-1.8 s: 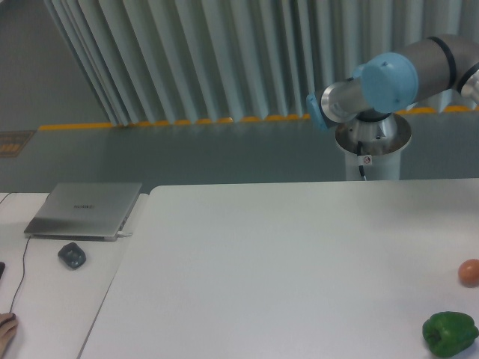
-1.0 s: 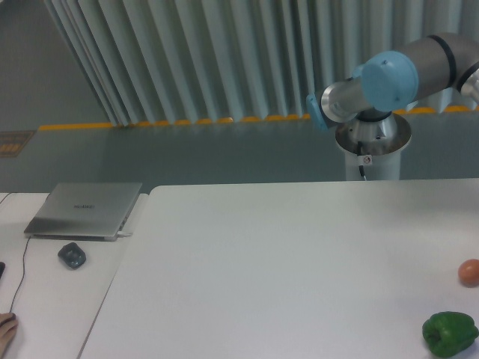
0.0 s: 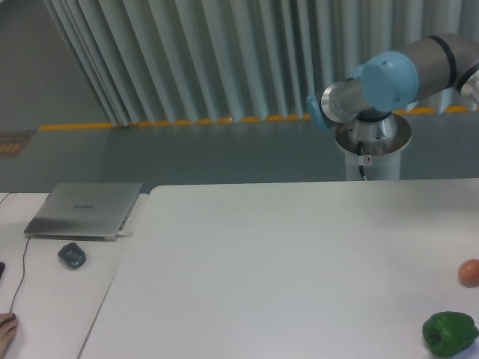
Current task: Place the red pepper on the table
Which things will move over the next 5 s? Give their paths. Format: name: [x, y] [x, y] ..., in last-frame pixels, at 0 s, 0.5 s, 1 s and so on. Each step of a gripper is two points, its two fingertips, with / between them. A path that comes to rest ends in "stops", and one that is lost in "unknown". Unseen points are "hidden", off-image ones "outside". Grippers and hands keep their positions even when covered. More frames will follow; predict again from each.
red bell pepper: hidden hidden hidden hidden hidden [434, 251] [398, 262] [362, 273] [342, 279] stops
gripper: outside outside outside outside [472, 247]/[471, 233] [411, 250]/[409, 236] [366, 261]/[362, 248] [351, 272]/[346, 254] [354, 271]/[346, 247] [394, 261]/[378, 238] [441, 246]/[422, 217]

